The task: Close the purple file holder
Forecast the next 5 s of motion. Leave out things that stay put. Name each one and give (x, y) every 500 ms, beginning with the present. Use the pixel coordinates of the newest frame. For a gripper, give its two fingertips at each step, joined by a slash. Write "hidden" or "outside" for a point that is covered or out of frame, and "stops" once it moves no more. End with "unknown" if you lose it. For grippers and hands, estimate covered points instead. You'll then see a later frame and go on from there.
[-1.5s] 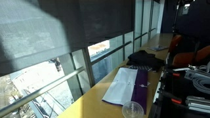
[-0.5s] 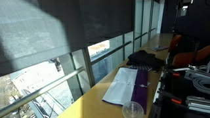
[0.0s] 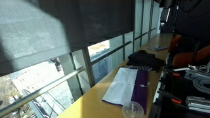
gripper: (162, 27)/(161, 29) (148, 35)/(145, 38) (140, 40)/(137, 43) (135, 48)/(132, 50) (130, 53)/(128, 55) (130, 56)/(127, 56) (129, 61)/(127, 60) (128, 66)/(126, 66) (128, 67)/(126, 66) stops

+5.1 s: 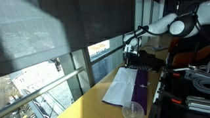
purple file holder: (128, 87) (128, 87) (128, 87) (128, 82) (133, 71) (134, 58) (133, 59) (128, 62) (129, 66) (128, 66) (125, 66)
gripper: (128, 69)/(126, 68) (127, 69)/(127, 69) (127, 68)/(127, 68) (126, 62)/(126, 62) (128, 50)/(128, 50) (127, 36)/(127, 36) (125, 38)/(125, 38) (119, 43)/(119, 43) (119, 47)/(119, 47) (119, 49)/(119, 49) (116, 50)/(116, 51)

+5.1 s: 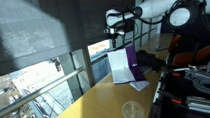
purple file holder: (125, 66) (125, 67) (124, 69) (123, 75) (121, 81) stops
gripper: (115, 51)/(115, 51) (115, 53)/(115, 53) (114, 54)/(114, 54) (114, 56)/(115, 57) (112, 56)/(114, 58) (112, 55)/(113, 58) (112, 50)/(112, 53) (128, 46)/(128, 46) (136, 43)/(136, 41) (135, 44)/(135, 43) (127, 46)/(128, 47)

